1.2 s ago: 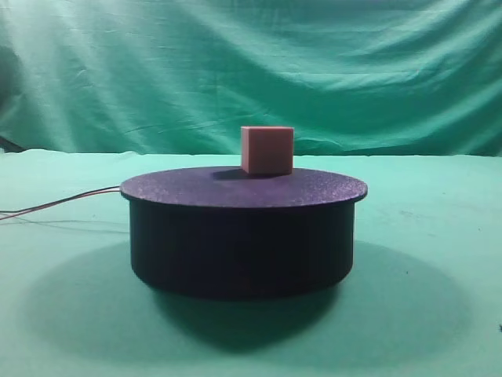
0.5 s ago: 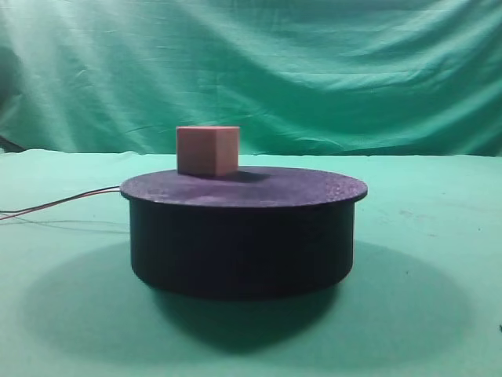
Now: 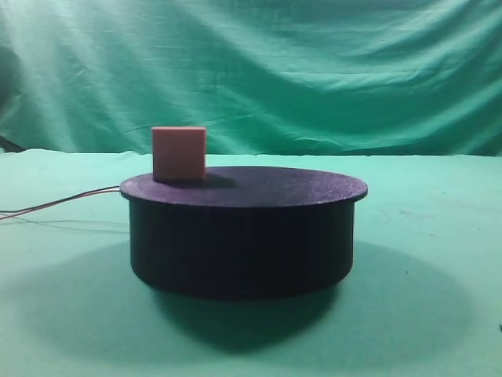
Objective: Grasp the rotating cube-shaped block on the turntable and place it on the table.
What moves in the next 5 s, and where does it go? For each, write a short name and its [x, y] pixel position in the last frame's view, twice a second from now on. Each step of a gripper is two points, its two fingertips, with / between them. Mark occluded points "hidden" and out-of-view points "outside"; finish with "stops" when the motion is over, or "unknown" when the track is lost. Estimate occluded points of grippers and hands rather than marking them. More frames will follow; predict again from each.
pink cube block: [179, 154] [171, 158] [198, 164] [255, 164] [306, 162] [319, 123] [422, 80] [449, 173] [437, 229] stops
black robot gripper: outside outside outside outside [259, 81]/[374, 122] [281, 123]/[352, 132] [401, 101]/[447, 99] [439, 167]/[466, 159] outside outside outside

